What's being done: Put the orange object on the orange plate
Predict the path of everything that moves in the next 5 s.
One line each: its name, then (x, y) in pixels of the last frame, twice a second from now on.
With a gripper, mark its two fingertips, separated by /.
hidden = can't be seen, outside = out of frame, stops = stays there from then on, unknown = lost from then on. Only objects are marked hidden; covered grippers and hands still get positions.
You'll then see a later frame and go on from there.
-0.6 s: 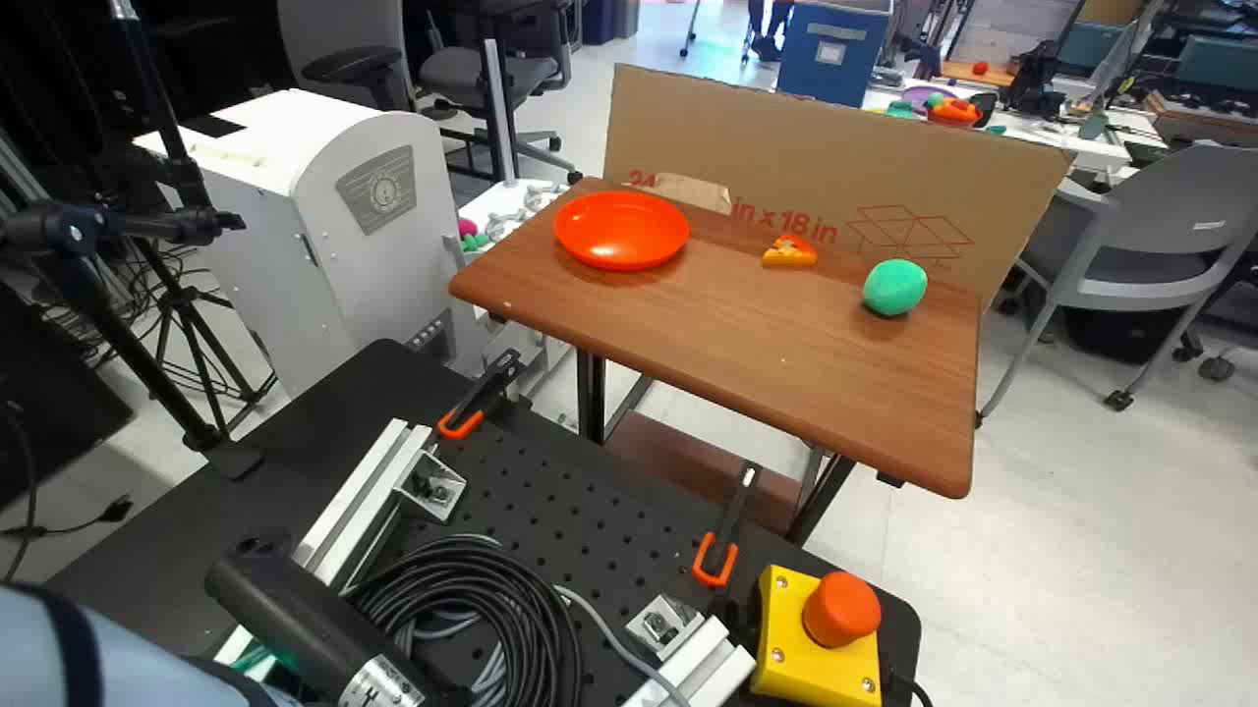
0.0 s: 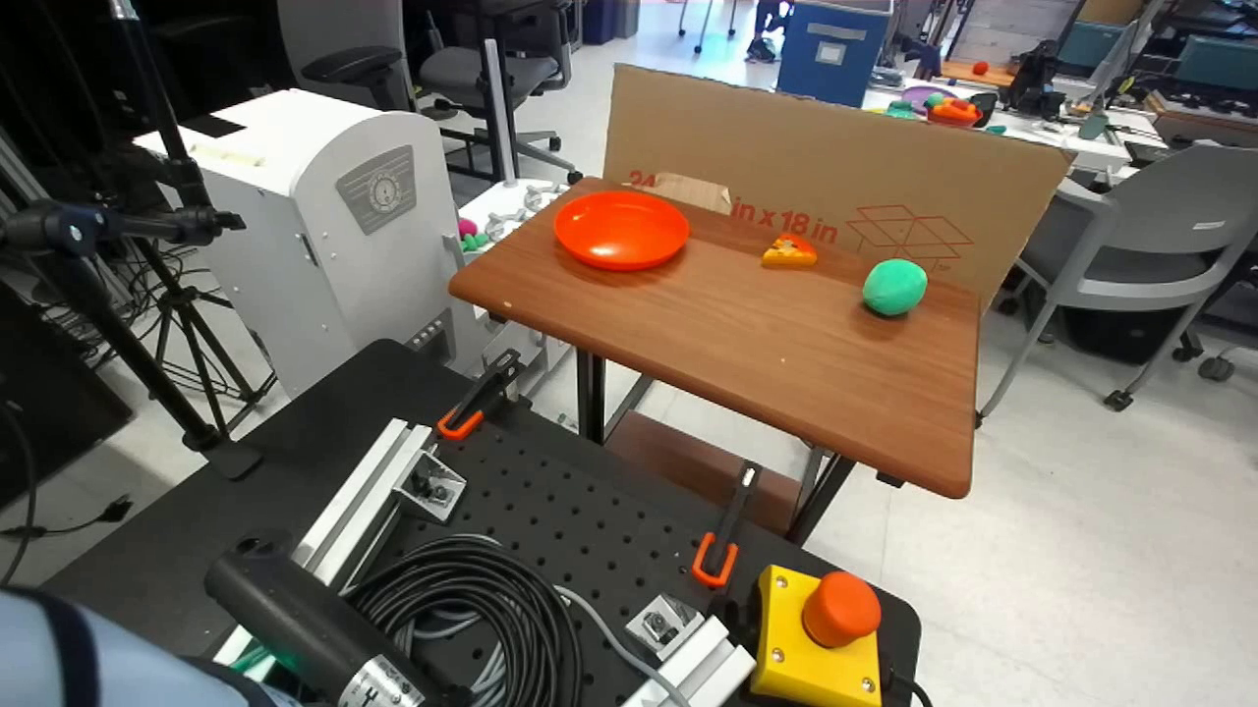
orange toy pizza slice: (790, 251) (790, 251) (790, 251) (790, 251) (790, 251) (790, 251) (790, 251) (786, 238) (748, 186) (662, 169) (631, 196)
gripper: outside outside (803, 64)/(735, 33) (833, 158)/(782, 126) (812, 218)/(768, 191) (811, 258)/(769, 233) (802, 265)/(768, 244) (795, 258)/(774, 246) (764, 189)/(741, 176) (655, 164)/(630, 153) (637, 215)/(607, 205)

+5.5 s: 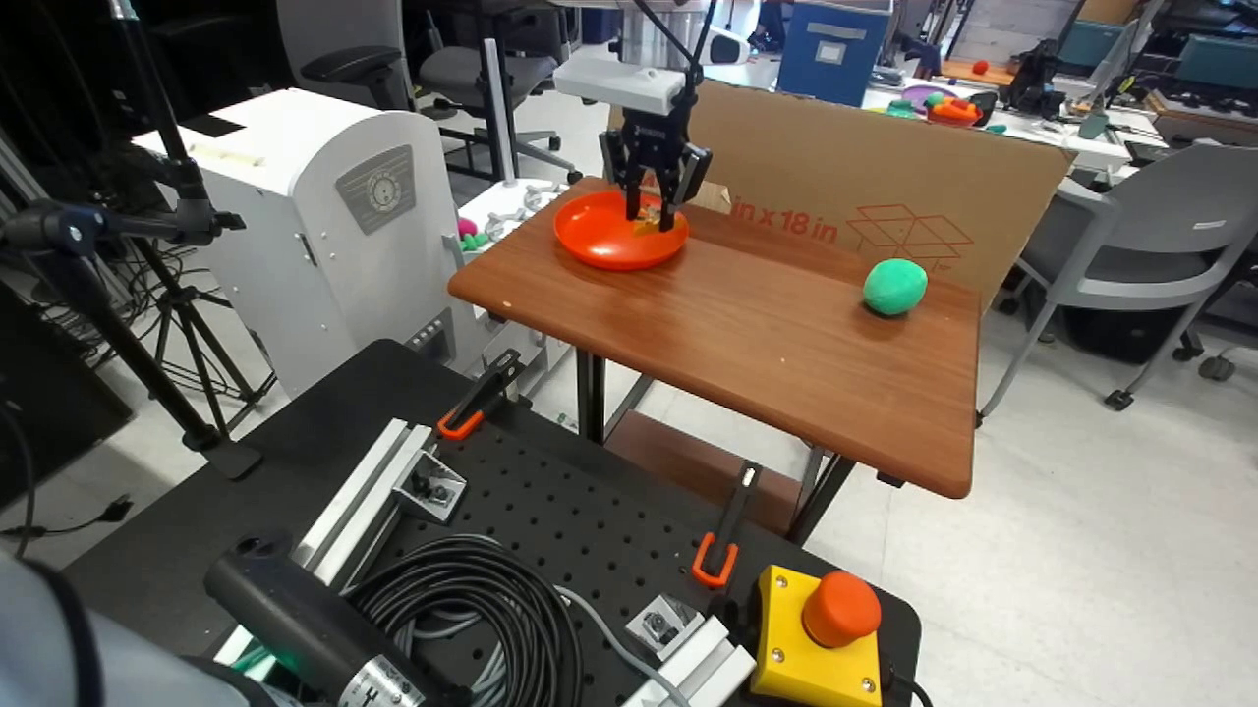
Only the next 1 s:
orange toy pizza slice: (651, 216) (653, 242) (651, 245)
gripper: (664, 228)/(634, 218) (667, 253)/(637, 244) (664, 258)/(635, 249)

